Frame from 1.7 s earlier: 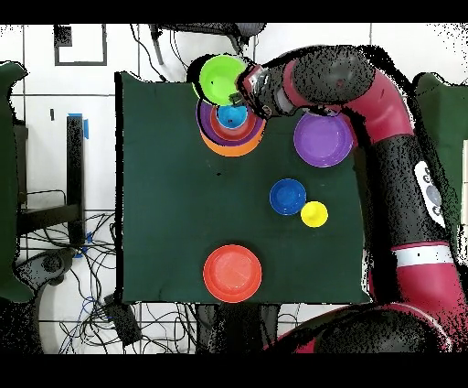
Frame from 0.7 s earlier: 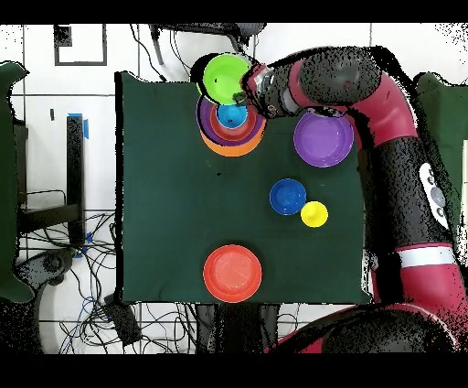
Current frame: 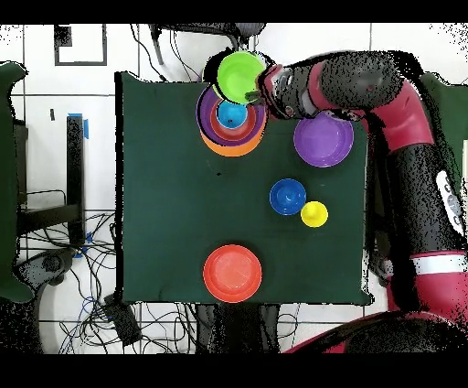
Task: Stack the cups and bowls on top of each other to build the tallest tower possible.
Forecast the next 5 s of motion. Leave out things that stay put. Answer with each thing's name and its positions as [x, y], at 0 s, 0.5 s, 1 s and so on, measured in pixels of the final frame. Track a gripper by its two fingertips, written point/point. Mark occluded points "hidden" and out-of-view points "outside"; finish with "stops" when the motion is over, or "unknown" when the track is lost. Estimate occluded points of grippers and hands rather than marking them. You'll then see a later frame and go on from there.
green bowl: [242, 77] [250, 89] [250, 97] [240, 99] [236, 100] [236, 101] [236, 101] [237, 100] [238, 100] [237, 100] [239, 96]
gripper: [251, 97]/[251, 97] [262, 106]/[262, 106] [260, 119]/[260, 119] [248, 117]/[248, 117] [245, 118]/[245, 118] [245, 119]/[245, 119] [246, 120]/[246, 120] [246, 119]/[246, 119] [246, 119]/[246, 119] [245, 118]/[245, 118] [247, 114]/[247, 114]

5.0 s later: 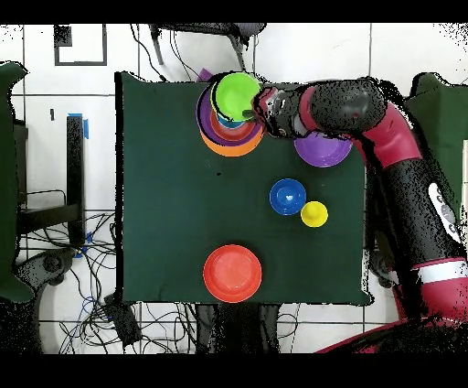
green bowl: [239, 96] [240, 95] [239, 95] [234, 98] [229, 100] [228, 98] [232, 97] [236, 97] [236, 98] [234, 101] [235, 105]
gripper: [247, 114]/[247, 114] [247, 112]/[247, 112] [247, 113]/[247, 113] [243, 116]/[243, 116] [237, 117]/[237, 117] [236, 115]/[236, 115] [239, 114]/[239, 114] [245, 115]/[245, 115] [245, 116]/[245, 116] [242, 120]/[242, 120] [243, 123]/[243, 123]

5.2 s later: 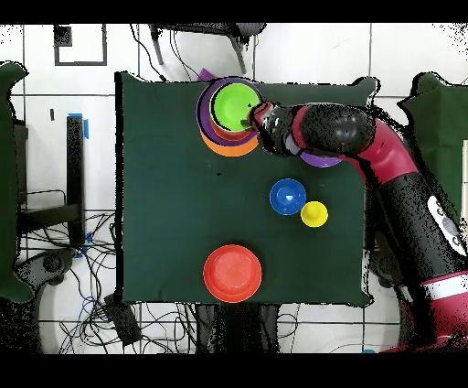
green bowl: [237, 107] [238, 109] [238, 110] [238, 111] [237, 109] [237, 106] [236, 106] [233, 108] [228, 114] [225, 117] [225, 117]
gripper: [245, 124]/[245, 124] [247, 126]/[247, 126] [246, 127]/[246, 127] [246, 127]/[246, 127] [246, 126]/[246, 126] [246, 123]/[246, 123] [245, 122]/[245, 122] [243, 122]/[243, 122] [236, 130]/[236, 130] stops

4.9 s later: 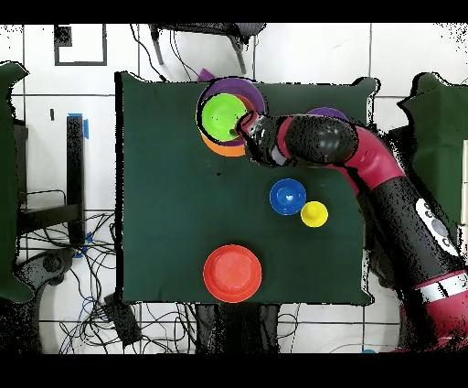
green bowl: [225, 117] [226, 117] [239, 116] [239, 116] [239, 116] [239, 116] [239, 114] stops
gripper: [234, 132]/[234, 132] [233, 132]/[235, 134] [230, 127]/[240, 138] [230, 127]/[240, 138] [230, 128]/[240, 138] [232, 126]/[242, 137] [236, 123]/[246, 134] [237, 120]/[248, 131] [236, 116]/[247, 127] [237, 117]/[248, 127] [242, 118]/[253, 129]

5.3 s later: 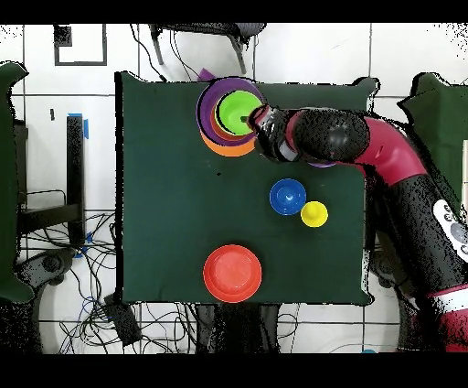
gripper: [246, 120]/[257, 130] [248, 123]/[259, 134] [248, 127]/[259, 138] [249, 130]/[260, 141] [254, 132]/[265, 142] [257, 132]/[268, 143] [256, 134]/[268, 145] [256, 136]/[268, 146] [253, 142]/[266, 152] [249, 132]/[263, 143] [239, 117]/[253, 127]

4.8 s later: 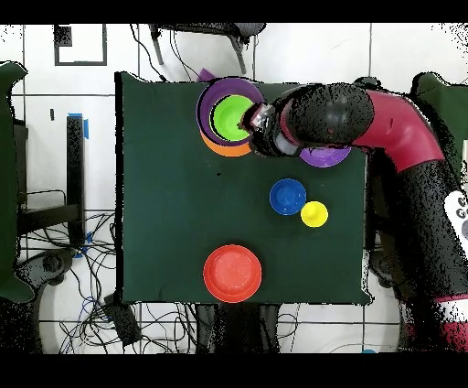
gripper: [244, 126]/[258, 137] [234, 108]/[248, 119] [244, 94]/[258, 106] [286, 97]/[299, 110] [326, 116]/[338, 129] [339, 137]/[350, 149] [339, 159]/[350, 170] [333, 177]/[344, 187] [325, 188]/[336, 197] [317, 194]/[328, 203] [312, 197]/[323, 206]

